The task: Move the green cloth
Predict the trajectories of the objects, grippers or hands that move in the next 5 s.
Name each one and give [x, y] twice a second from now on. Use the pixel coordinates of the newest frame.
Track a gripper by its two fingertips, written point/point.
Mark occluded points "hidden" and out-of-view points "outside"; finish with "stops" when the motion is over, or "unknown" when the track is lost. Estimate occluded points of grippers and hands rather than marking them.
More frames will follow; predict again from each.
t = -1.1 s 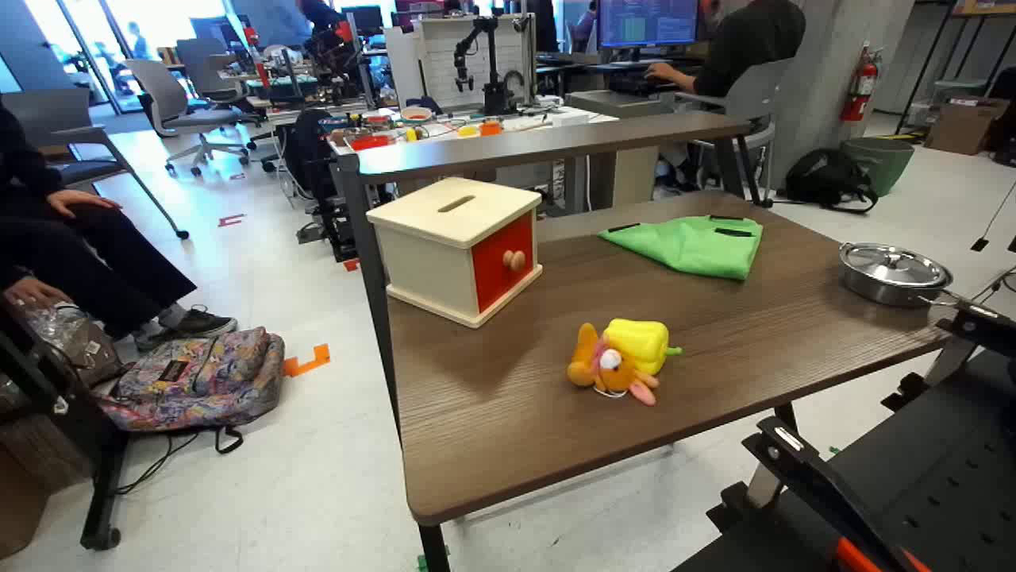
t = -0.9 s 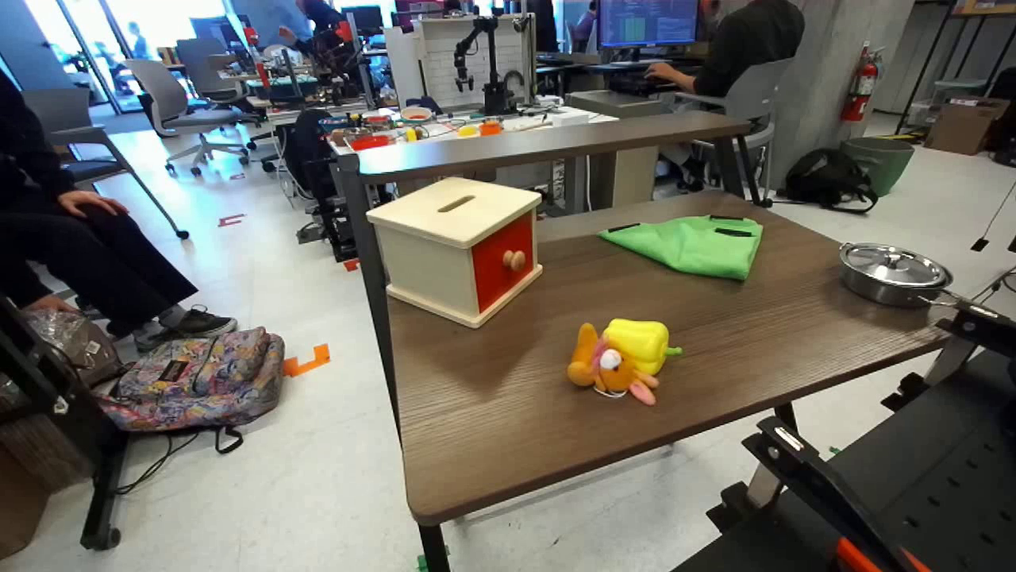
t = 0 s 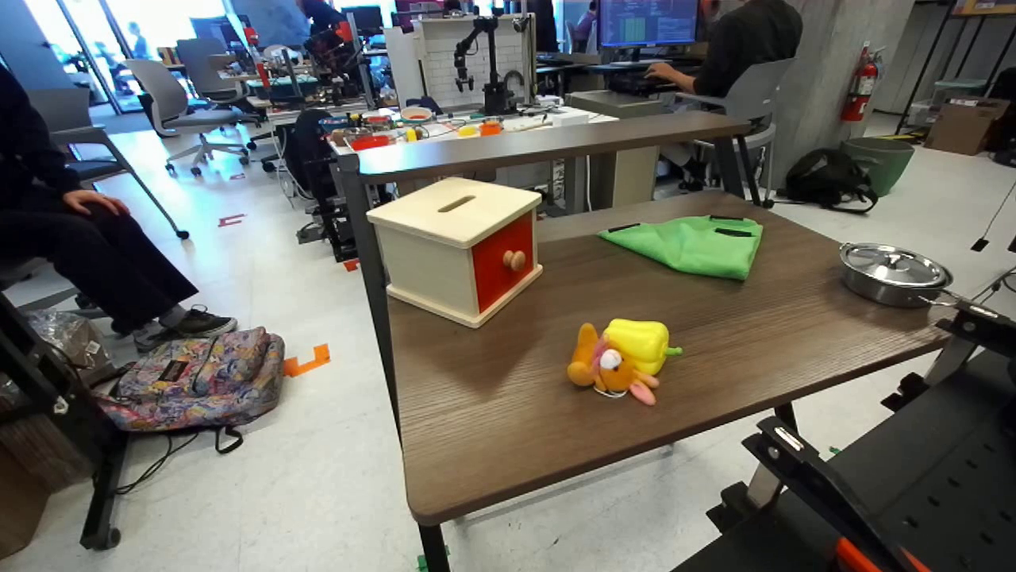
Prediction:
green cloth: [697, 245] [697, 245] [697, 245] [697, 245] [697, 245] [697, 245] [697, 245] [699, 248] [702, 253] [710, 268] [707, 293]
gripper: outside outside [775, 92]/[706, 85] [763, 160]/[699, 157] [759, 198]/[698, 196] [736, 215]/[678, 214] [727, 229]/[670, 230] [722, 239]/[666, 243] [731, 252]/[675, 259] [738, 272]/[682, 284] [733, 292]/[675, 309]

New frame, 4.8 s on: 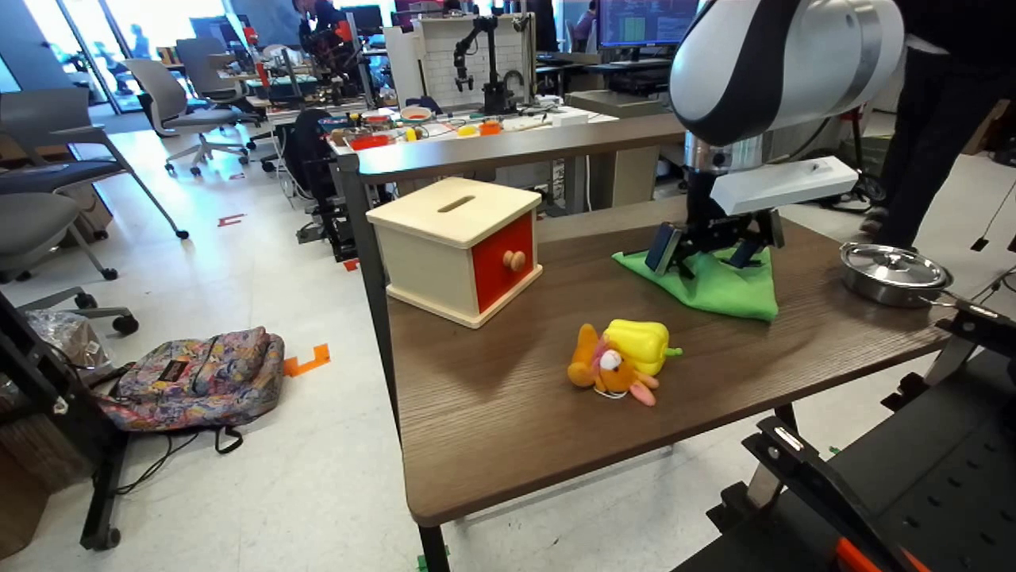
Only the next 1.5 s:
green cloth: [711, 280] [702, 311] [705, 323] [711, 325]
gripper: [738, 282]/[681, 297] [726, 308]/[667, 328] [732, 314]/[670, 335] [770, 248]/[696, 265]

